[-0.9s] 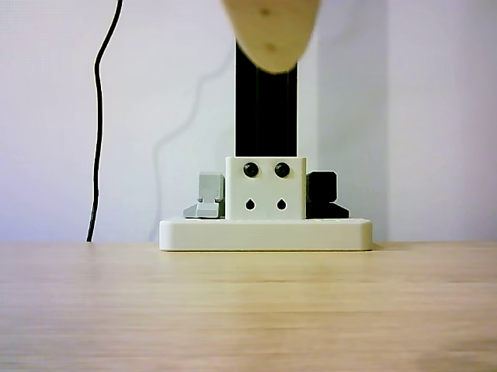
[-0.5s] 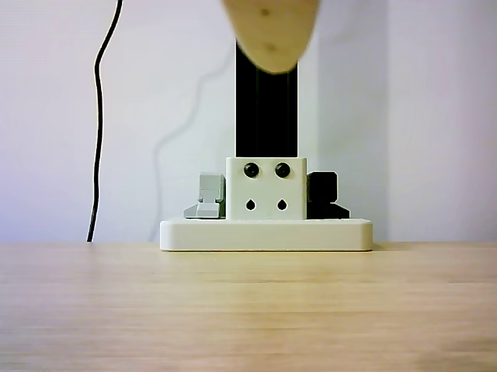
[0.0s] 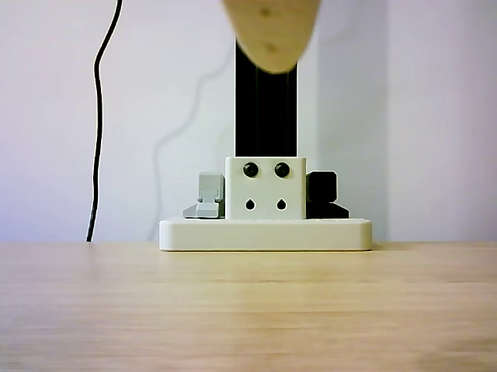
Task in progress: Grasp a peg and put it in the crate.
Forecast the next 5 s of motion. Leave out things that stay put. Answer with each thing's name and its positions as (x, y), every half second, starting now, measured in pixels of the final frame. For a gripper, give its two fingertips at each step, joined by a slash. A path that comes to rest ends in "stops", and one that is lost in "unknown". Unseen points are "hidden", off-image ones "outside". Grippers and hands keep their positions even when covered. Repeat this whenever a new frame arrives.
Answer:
blue clothes peg: hidden hidden hidden hidden hidden (266, 344) (263, 344) (273, 344) (282, 344) stops
white robot gripper: (273, 68)/(277, 71) (274, 72)/(279, 72) (275, 76)/(281, 74) (278, 91)/(291, 90) (286, 122)/(315, 128) (293, 198)/(333, 210) (293, 271)/(333, 284) (245, 295)/(331, 308) (216, 292)/(330, 305) (219, 298)/(330, 311) (221, 307)/(330, 321)

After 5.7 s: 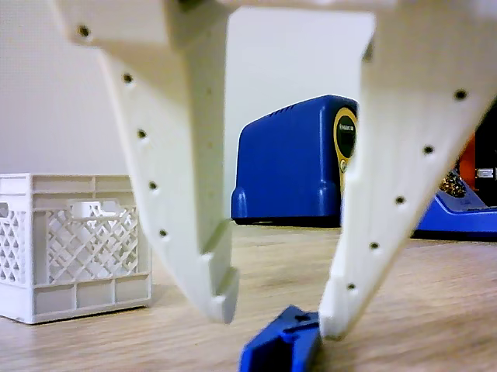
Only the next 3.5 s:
blue clothes peg: (283, 344) (283, 222) (284, 100) (285, 20) (281, 105) (256, 187) (269, 209) hidden
white robot gripper: (224, 319)/(331, 336) outside outside outside (257, 93)/(310, 99) (224, 111)/(309, 124) (257, 64)/(309, 76) outside

